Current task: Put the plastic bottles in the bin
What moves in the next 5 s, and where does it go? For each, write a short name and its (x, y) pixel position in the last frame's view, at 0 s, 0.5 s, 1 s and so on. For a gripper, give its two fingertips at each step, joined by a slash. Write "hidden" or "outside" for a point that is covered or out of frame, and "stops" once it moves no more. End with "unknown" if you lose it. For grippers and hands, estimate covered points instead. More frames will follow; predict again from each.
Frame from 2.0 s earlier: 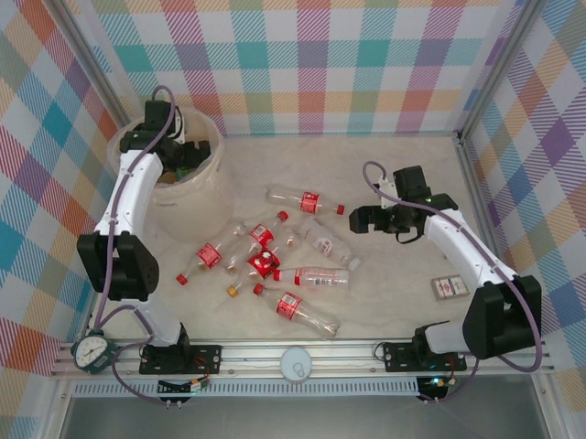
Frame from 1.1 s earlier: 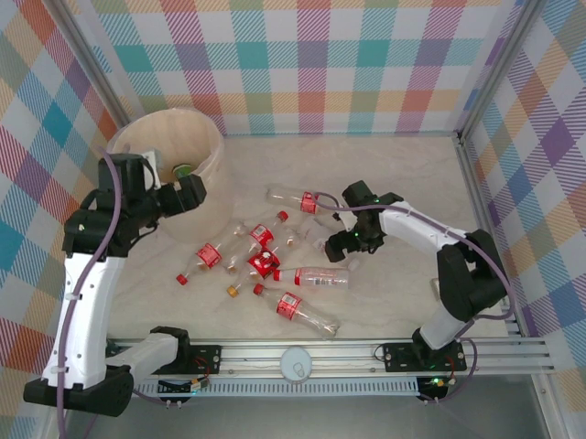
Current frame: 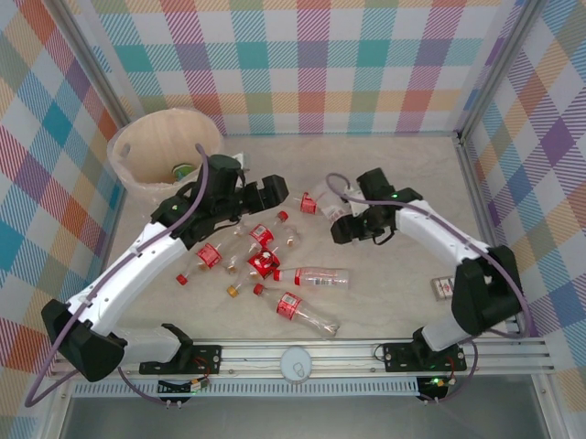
clear bottle with white cap: (333, 209) (330, 198) (329, 188) (330, 179) (331, 171) (300, 145) (220, 93) (151, 110) (163, 155) hidden hidden
robot's left gripper: (252, 196)/(282, 188) (295, 188)/(322, 180) (312, 180)/(332, 171) (319, 179)/(333, 171) (320, 174)/(335, 168) (298, 114)/(314, 108) (199, 81)/(214, 71) (122, 100)/(141, 89) (143, 136)/(164, 131) (169, 168)/(188, 165) (182, 170)/(199, 167)
robot's right gripper: (337, 236)/(355, 231) (326, 219)/(340, 218) (321, 217)/(334, 216) (322, 217)/(334, 216) (338, 211)/(357, 208) (354, 207)/(376, 211) (354, 211)/(376, 215) stops

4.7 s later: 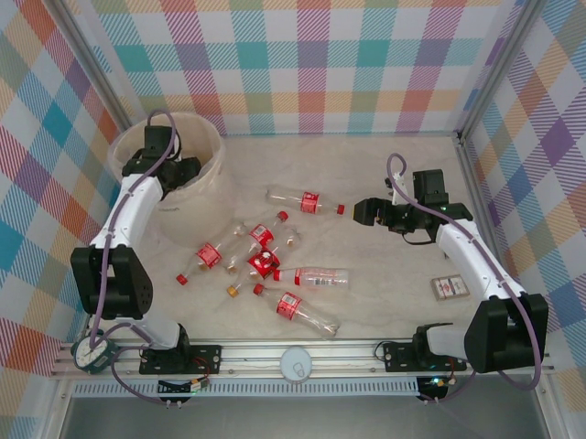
translucent beige bin: (177, 177) (186, 170) (201, 159) stops
cola bottle with red cap: (303, 201) (303, 201) (303, 201) (303, 201) (303, 201) (303, 201) (303, 201) (305, 197) (316, 186) (322, 183) (328, 181)
robot's left gripper: (175, 174)/(193, 171) (191, 157)/(208, 154) (213, 140)/(229, 137) (206, 146)/(236, 145) (182, 120)/(219, 120) (161, 166)/(200, 161) (162, 182)/(199, 172) (163, 181)/(199, 170) (175, 169)/(205, 155) (236, 147)/(261, 134) (301, 157)/(324, 144)
robot's right gripper: (354, 214)/(377, 219) (355, 214)/(378, 219) (356, 221)/(381, 223) (341, 230)/(365, 221) (334, 213)/(356, 195) (320, 205)/(335, 185) (311, 216)/(322, 198) (313, 215)/(321, 203) (329, 200)/(338, 187) (343, 194)/(358, 187) (329, 200)/(344, 194)

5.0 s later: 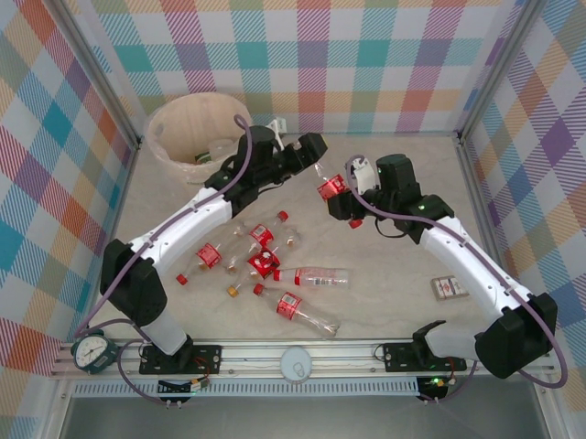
cola bottle with red cap: (328, 181) (326, 177) (321, 165) (284, 126) (212, 91) (212, 114) (212, 137) (214, 149) (216, 153) stops
robot's left gripper: (301, 157)/(324, 144) (312, 154)/(325, 147) (310, 148)/(322, 142) (273, 92)/(286, 86) (171, 67)/(181, 58) (155, 87)/(167, 78) (197, 118)/(211, 116) (208, 131)/(221, 131) (209, 136)/(231, 134) (210, 134)/(241, 132) (208, 121)/(240, 118)
robot's right gripper: (329, 200)/(344, 194) (326, 198)/(341, 191) (326, 206)/(352, 191) (348, 193)/(379, 182) (346, 196)/(376, 187) (345, 200)/(375, 192) (344, 201)/(373, 193) (343, 202)/(373, 193) (343, 203)/(373, 194) (343, 206)/(372, 196) (338, 233)/(359, 214)

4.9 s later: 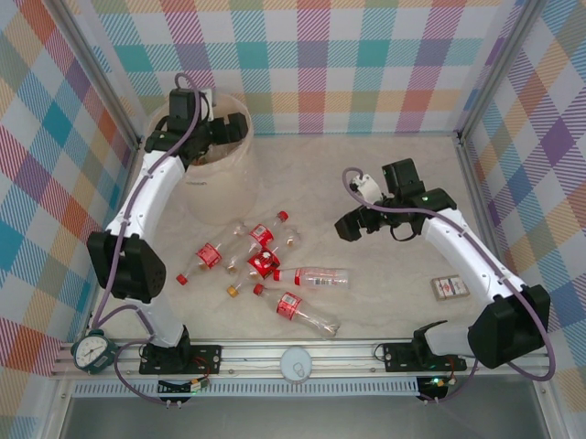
clear bottle with red band and cap: (313, 277) (313, 277) (313, 277) (312, 277) (317, 268) (327, 254) (327, 202) (326, 172) (325, 169) (315, 155) (291, 120)
robot's left gripper: (208, 127)/(240, 124) (194, 119)/(228, 115) (181, 162)/(215, 154) (187, 174)/(215, 163) (187, 170)/(213, 157) (191, 166)/(217, 152) (238, 154)/(262, 142) (302, 167)/(324, 157) (317, 164)/(330, 158) (317, 161)/(330, 155) (283, 112)/(297, 107)
robot's right gripper: (338, 227)/(361, 211) (333, 266)/(342, 238) (333, 291)/(337, 265) (332, 289)/(335, 268) (335, 285)/(336, 270) (348, 276)/(352, 260) (338, 221)/(350, 209) (326, 200)/(340, 189) (325, 200)/(339, 189) (322, 204)/(346, 183) (351, 192)/(382, 175)

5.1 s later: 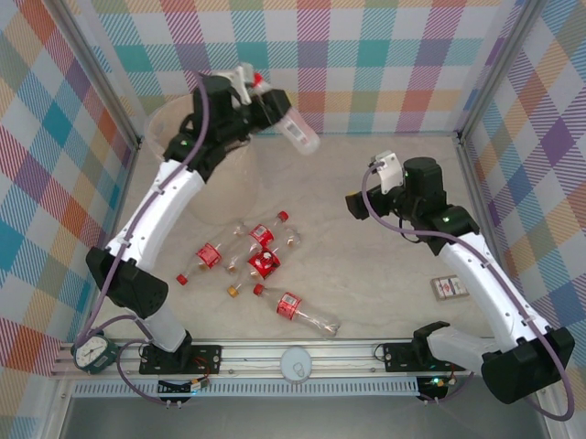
clear bottle with red band and cap: (287, 115) (217, 97) (195, 117) (209, 125) (208, 120) (200, 111) (206, 124) (213, 137) (219, 149) stops
robot's left gripper: (272, 103)/(285, 98) (180, 80)/(191, 71) (179, 110)/(192, 105) (200, 111)/(215, 111) (191, 99)/(202, 96) (181, 99)/(195, 94) (197, 122)/(212, 122) (213, 143)/(233, 145) (212, 141)/(243, 144) (200, 119)/(234, 122) (181, 134)/(217, 129)
robot's right gripper: (351, 194)/(382, 177) (350, 199)/(380, 184) (350, 201)/(380, 186) (351, 204)/(382, 189) (351, 204)/(382, 189) (352, 206)/(382, 191) (352, 206)/(382, 191) (350, 208)/(380, 193) (347, 213)/(376, 197) (335, 248)/(358, 226) (325, 306)/(341, 279)

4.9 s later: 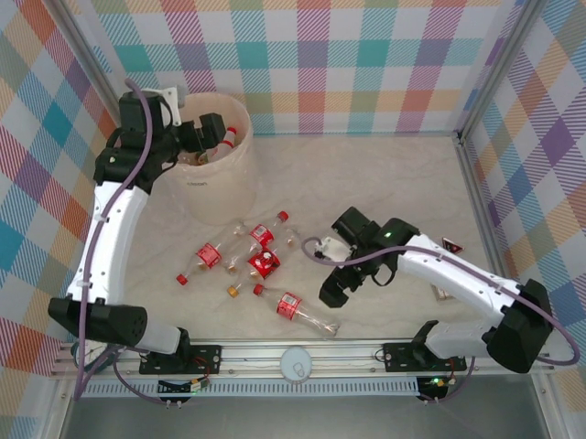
cola bottle with red cap: (299, 311) (299, 311) (299, 311) (299, 304) (299, 301) (299, 300) (306, 283) (315, 245) (318, 184) (318, 171) (317, 170)
robot's left gripper: (181, 129)/(217, 125) (179, 146)/(214, 138) (179, 147)/(214, 139) (179, 148)/(213, 139) (182, 145)/(214, 135) (185, 148)/(216, 137) (185, 149)/(216, 138) (202, 149)/(230, 137) (271, 158)/(294, 147) (306, 167)/(322, 158) (305, 159)/(319, 152)
robot's right gripper: (326, 298)/(343, 272) (320, 328)/(334, 301) (307, 323)/(323, 297) (312, 317)/(324, 295) (320, 303)/(332, 282) (314, 315)/(327, 290) (317, 308)/(323, 293) (332, 257)/(341, 245) (324, 204)/(337, 196) (319, 195)/(333, 187) (311, 197)/(340, 179)

